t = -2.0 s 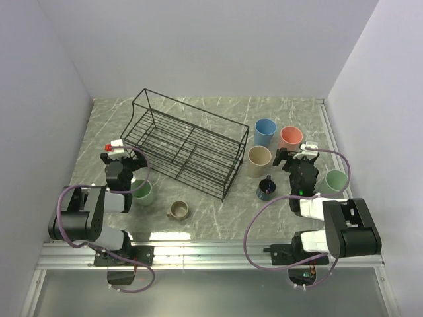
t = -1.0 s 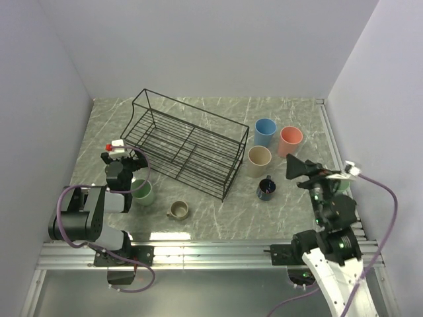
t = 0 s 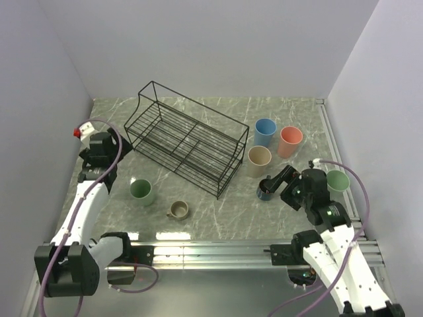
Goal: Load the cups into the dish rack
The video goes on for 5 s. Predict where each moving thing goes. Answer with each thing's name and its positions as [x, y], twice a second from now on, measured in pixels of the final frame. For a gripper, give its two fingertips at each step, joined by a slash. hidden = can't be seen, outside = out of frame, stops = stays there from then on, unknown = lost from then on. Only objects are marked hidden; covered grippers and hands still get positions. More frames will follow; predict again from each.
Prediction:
dark blue mug: [266, 189] [266, 189] [265, 187] [265, 178] [250, 143] [237, 130] [229, 132] [225, 132] [219, 132] [203, 134] [159, 143]
robot's left gripper: [106, 158]/[124, 143] [111, 154]/[126, 141] [121, 144]/[139, 132] [136, 130]/[154, 121] [180, 125]/[183, 122] [217, 139]/[215, 133] [220, 133]/[221, 127] [222, 133]/[226, 128] [220, 132]/[224, 127] [198, 133]/[209, 128] [140, 144]/[156, 135]
robot's right gripper: [266, 184]/[281, 196] [270, 187]/[280, 195] [274, 191]/[274, 192] [274, 185]/[275, 186] [257, 145]/[257, 146] [242, 134]/[242, 135] [233, 137]/[233, 137] [229, 138]/[229, 138] [223, 137]/[223, 138] [222, 134]/[225, 143] [232, 143]/[239, 151]

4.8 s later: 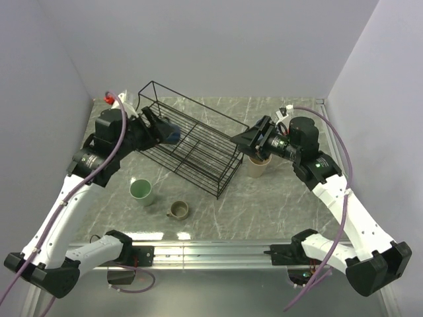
dark blue mug: [168, 133] [142, 162] [136, 164] [131, 149] [129, 123] [146, 111] [153, 120] stops
robot's left gripper: [158, 135]/[173, 128] [128, 173]/[143, 162] [132, 168]/[140, 153] [130, 163]/[138, 149] [108, 127]/[123, 115] [140, 116]/[157, 112] [142, 121]/[159, 117] [138, 118]/[160, 112] [136, 118]/[152, 113] [153, 137]/[154, 136] [154, 131]/[154, 131]
robot's right gripper: [231, 139]/[238, 147] [233, 150]/[240, 157] [233, 155]/[240, 161] [234, 159]/[241, 166] [234, 160]/[242, 166] [240, 162]/[248, 167] [245, 162]/[253, 167] [244, 163]/[252, 169] [245, 167]/[252, 173] [245, 168]/[253, 173] [247, 170]/[255, 175]

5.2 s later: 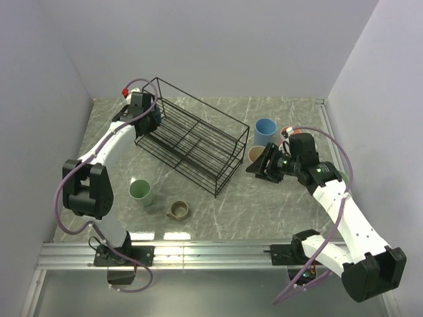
small beige mug: [179, 211] [179, 211] [179, 211] [179, 211] [179, 211] [179, 211] [179, 210] [170, 196] [193, 124] [186, 125] [184, 125]
robot's left gripper: [152, 128]/[153, 128] [152, 126]/[152, 126] [145, 127]/[146, 127] [124, 131]/[139, 120] [117, 149]/[134, 138] [116, 160]/[133, 150] [113, 164]/[130, 154] [111, 157]/[133, 145] [165, 124]/[167, 115] [178, 121]/[160, 113] [187, 124]/[174, 112]
robot's right gripper: [247, 169]/[256, 175] [247, 169]/[255, 175] [247, 169]/[256, 174] [200, 181]/[214, 175] [186, 214]/[201, 207] [181, 214]/[195, 210] [189, 209]/[191, 208] [182, 197]/[182, 197] [200, 125]/[200, 125] [191, 126]/[191, 126] [190, 124]/[190, 124]

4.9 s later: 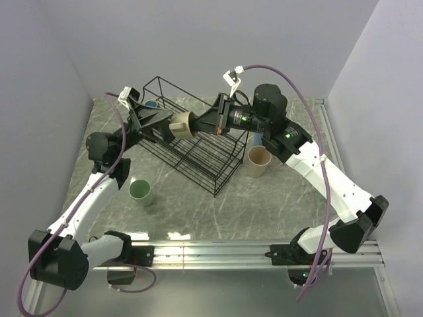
small beige mug: [183, 125] [186, 122] [186, 120] [187, 120] [189, 124] [177, 123] [165, 121] [156, 127] stops
robot's left gripper: [187, 124]/[173, 111] [191, 125]/[182, 115] [194, 125]/[183, 111] [194, 125]/[185, 113] [196, 129]/[194, 118] [176, 122]/[181, 112] [156, 126]/[169, 118] [150, 130]/[164, 123] [146, 127]/[161, 120] [144, 128]/[163, 121] [140, 126]/[161, 118]
robot's right gripper: [189, 125]/[189, 125] [193, 120]/[193, 120] [193, 118]/[193, 118] [193, 118]/[194, 117] [208, 116]/[217, 117] [239, 122]/[249, 124] [245, 135]/[254, 137] [245, 139]/[255, 141] [247, 145]/[256, 146] [248, 148]/[257, 150] [250, 151]/[259, 152]

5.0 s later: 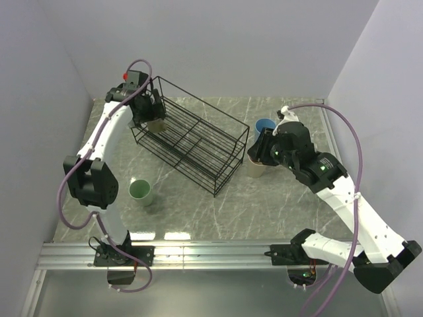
light green cup: [141, 192] [141, 192] [141, 192] [141, 192] [141, 194] [142, 188] [158, 154] [182, 124] [185, 128] [189, 119] [187, 120]
robot's left gripper: [141, 126]/[162, 119] [126, 141]/[147, 129] [123, 175]/[142, 161] [111, 180]/[130, 165] [108, 186]/[127, 170] [109, 185]/[129, 170] [120, 141]/[136, 126] [171, 130]/[164, 114] [168, 132]/[165, 118] [175, 135]/[173, 120] [181, 125]/[177, 115]
robot's right gripper: [250, 151]/[258, 152] [192, 152]/[206, 147] [151, 182]/[163, 176] [144, 195]/[156, 190] [144, 188]/[153, 185] [152, 190]/[152, 190] [166, 135]/[166, 135] [199, 127]/[199, 127] [203, 124]/[203, 124] [205, 120]/[205, 120] [201, 121]/[201, 121]

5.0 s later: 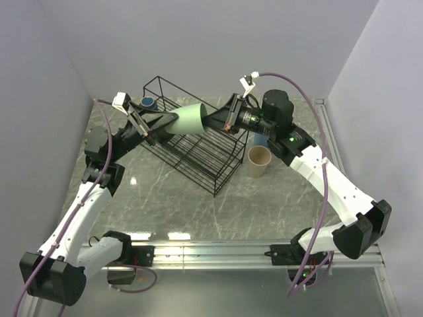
light green cup: [186, 120] [188, 120] [179, 114] [166, 132] [165, 131] [162, 129] [162, 128] [162, 128] [162, 128] [162, 128] hidden
robot's left gripper: [181, 125]/[177, 114] [181, 124]/[179, 114] [166, 113]/[177, 104] [151, 131]/[167, 126] [152, 127]/[169, 124] [150, 124]/[168, 123] [144, 125]/[168, 125] [139, 124]/[164, 122] [146, 129]/[171, 128] [144, 136]/[168, 135] [134, 136]/[158, 134]
robot's right gripper: [201, 121]/[201, 121] [199, 119]/[203, 122] [245, 120]/[253, 124] [251, 137]/[259, 140] [251, 138]/[259, 141] [251, 141]/[260, 145] [252, 142]/[260, 145] [255, 145]/[264, 148] [257, 147]/[266, 150] stops

